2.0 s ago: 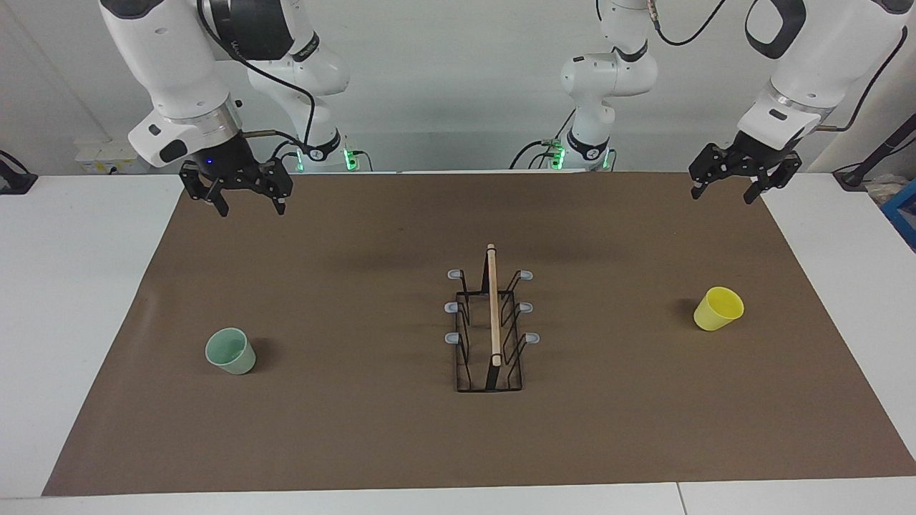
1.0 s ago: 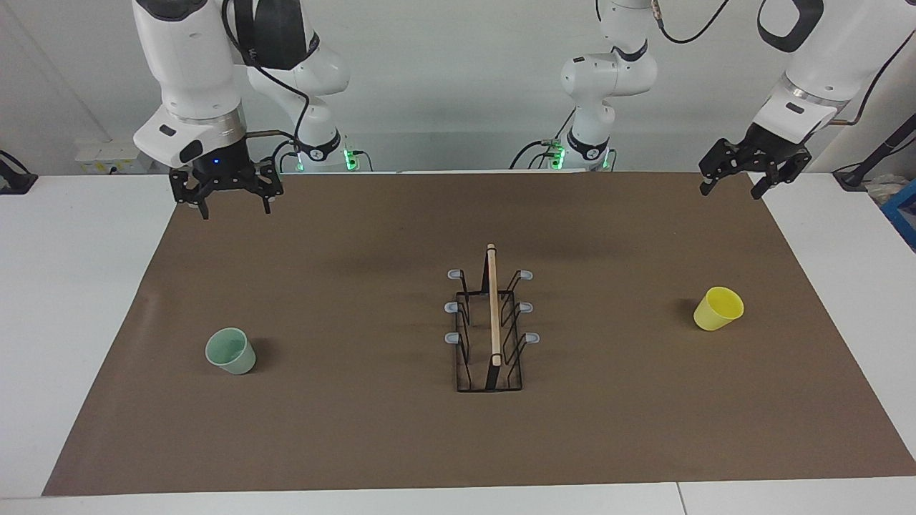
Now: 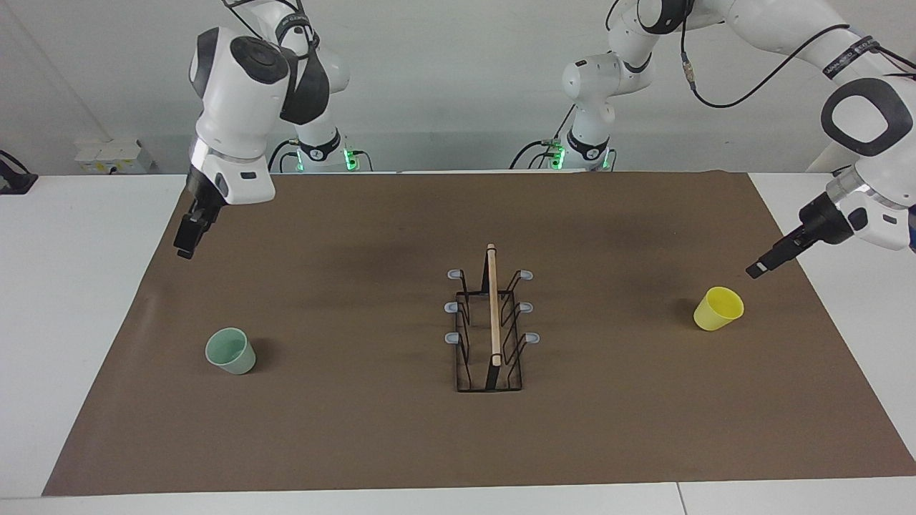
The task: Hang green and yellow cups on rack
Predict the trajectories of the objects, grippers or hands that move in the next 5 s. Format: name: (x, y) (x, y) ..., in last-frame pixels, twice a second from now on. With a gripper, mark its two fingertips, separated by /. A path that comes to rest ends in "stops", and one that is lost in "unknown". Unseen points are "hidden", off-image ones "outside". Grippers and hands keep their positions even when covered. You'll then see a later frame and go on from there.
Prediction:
green cup: (230, 351) (230, 351) (230, 351) (230, 351) (230, 351) (230, 351) (226, 349) (219, 346) (226, 339) (242, 320) (271, 302)
robot's left gripper: (753, 270)/(775, 256) (784, 308)/(782, 282) (798, 330)/(789, 300) (788, 329)/(775, 298) (784, 334)/(758, 301) (769, 334)/(741, 302) (744, 329)/(719, 297) (739, 338)/(711, 307) (723, 342)/(702, 316) (739, 336)/(717, 313) (717, 320)/(703, 296)
robot's right gripper: (184, 253)/(207, 220) (232, 316)/(232, 278) (251, 345)/(248, 308) (276, 350)/(274, 316) (273, 363)/(267, 330) (247, 373)/(239, 339) (221, 378)/(215, 346) (219, 376)/(215, 353) (219, 367)/(220, 345) (244, 343)/(253, 322) (271, 327)/(286, 306)

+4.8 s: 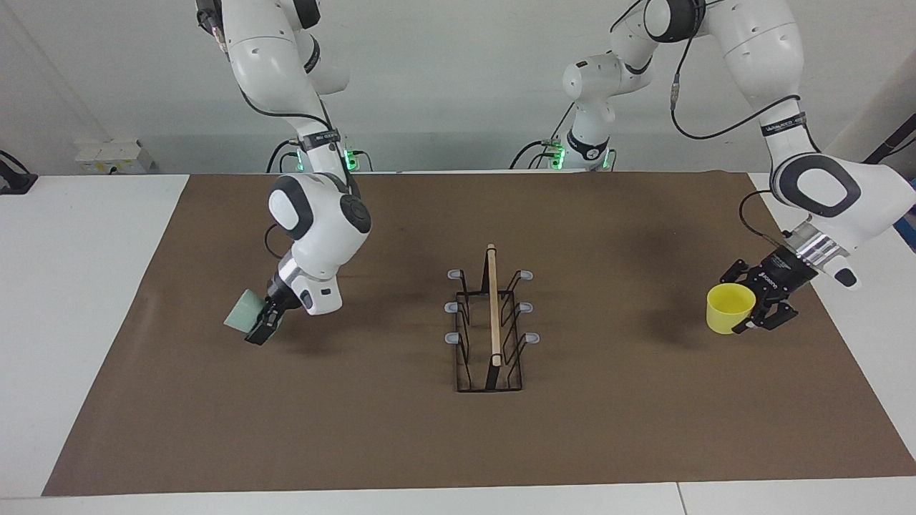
green cup: (249, 313) (302, 286) (347, 262) (374, 246) (405, 236) (433, 240) (448, 251) (454, 259) (459, 270) (464, 279) (461, 284)
yellow cup: (730, 308) (687, 301) (654, 300) (632, 309) (597, 302) (568, 290) (547, 275) (536, 267) (525, 277) (522, 286) (524, 286)
robot's left gripper: (728, 324)/(711, 301) (693, 318)/(686, 294) (664, 323)/(668, 300) (635, 334)/(650, 314) (603, 321)/(621, 302) (566, 309)/(586, 293) (546, 291)/(566, 275) (537, 280)/(558, 266) (524, 276)/(549, 260) (518, 273)/(550, 254) (545, 279)/(585, 260)
robot's right gripper: (255, 337)/(266, 316) (305, 313)/(322, 292) (346, 288)/(366, 265) (380, 270)/(396, 243) (413, 258)/(430, 232) (444, 258)/(462, 234) (458, 271)/(475, 248) (462, 278)/(478, 255) (465, 286)/(481, 264) (471, 299)/(486, 277) (460, 304)/(483, 272)

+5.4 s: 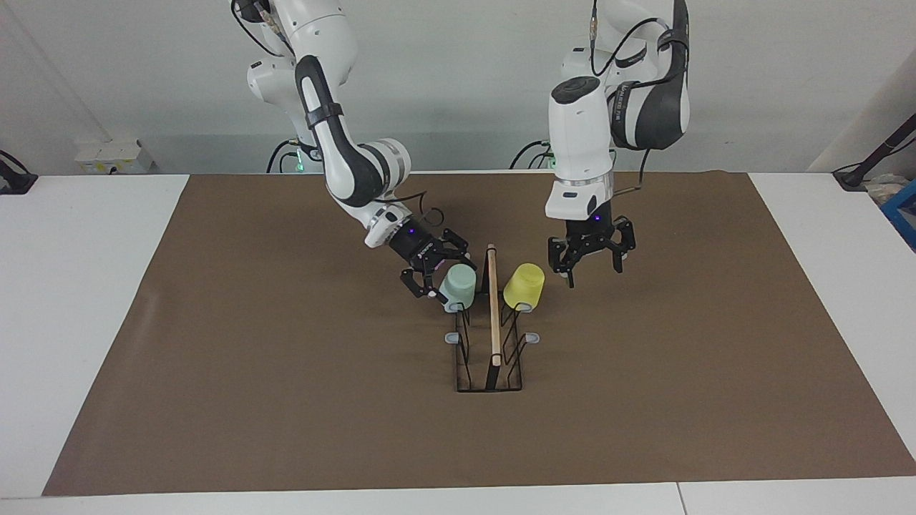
robot's left gripper: (572, 285)/(616, 271) (609, 286)/(655, 279) (633, 273)/(680, 272) (660, 255)/(709, 256) (679, 234)/(729, 237) (687, 222)/(737, 223) (698, 209)/(748, 212) (704, 201)/(754, 205) (705, 190)/(754, 194) stops
robot's right gripper: (449, 301)/(475, 271) (438, 287)/(468, 259) (422, 275)/(452, 251) (396, 285)/(423, 263) (371, 286)/(390, 253) (350, 276)/(369, 236) (307, 261)/(337, 224) (269, 241)/(310, 212) (257, 219)/(305, 204) (227, 216)/(277, 204) (231, 212)/(282, 205)

